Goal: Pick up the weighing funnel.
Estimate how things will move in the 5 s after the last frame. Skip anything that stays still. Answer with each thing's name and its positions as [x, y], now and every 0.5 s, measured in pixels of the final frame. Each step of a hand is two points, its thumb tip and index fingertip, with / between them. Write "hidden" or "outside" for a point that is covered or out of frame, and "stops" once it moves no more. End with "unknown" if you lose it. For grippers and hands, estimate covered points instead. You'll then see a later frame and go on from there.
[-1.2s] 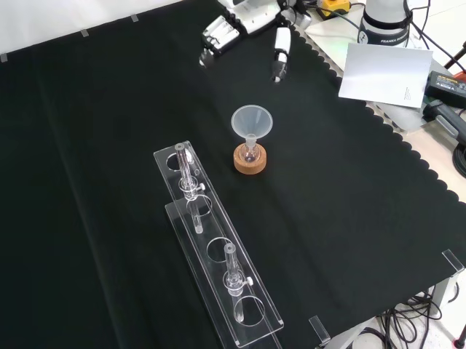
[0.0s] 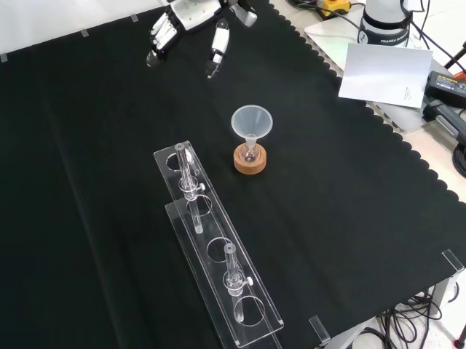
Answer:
white five-fingered robot hand: [210, 77]/[150, 64] [207, 104]/[151, 98] [206, 127]/[153, 128] [207, 137]/[159, 139] [208, 148]/[166, 150] [206, 150]/[167, 153] [204, 150]/[167, 153] [202, 151]/[169, 153] [203, 153]/[168, 155] stops

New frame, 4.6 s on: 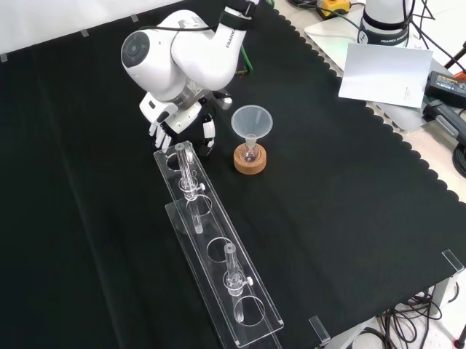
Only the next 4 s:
small glass weighing funnel: [190, 159] [190, 159] [190, 159] [190, 159] [190, 159] [189, 157] [186, 149] [181, 135] [177, 124]
white five-fingered robot hand: [203, 155]/[168, 156] [203, 156]/[169, 157] [203, 156]/[169, 158] [202, 156]/[169, 159] [201, 155]/[169, 158] [201, 157]/[171, 159] [200, 152]/[170, 153] [196, 137]/[165, 136] [193, 124]/[161, 123]

